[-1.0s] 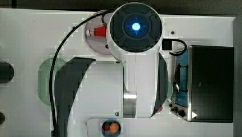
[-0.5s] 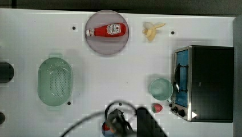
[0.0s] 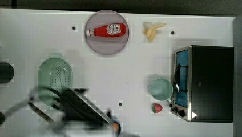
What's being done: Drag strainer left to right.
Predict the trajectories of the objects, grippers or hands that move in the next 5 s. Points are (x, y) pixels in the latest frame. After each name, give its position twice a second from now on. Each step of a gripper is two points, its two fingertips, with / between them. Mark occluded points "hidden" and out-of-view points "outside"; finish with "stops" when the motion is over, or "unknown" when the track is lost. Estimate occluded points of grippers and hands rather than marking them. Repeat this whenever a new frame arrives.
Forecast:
green oval strainer: (55, 81) (55, 81) (55, 81) (55, 81) (55, 81) (63, 81) (74, 79) (94, 82) (110, 82) (122, 82) (132, 83)
gripper: (105, 117)/(81, 95) (65, 99)/(48, 84) (52, 94)/(44, 77) (61, 86)/(58, 70) (65, 89)/(64, 74) (74, 90)/(74, 76) (85, 85)/(87, 70) (106, 90)/(107, 75) (119, 89)/(120, 74) (135, 90)/(137, 75) (142, 90)/(143, 75)

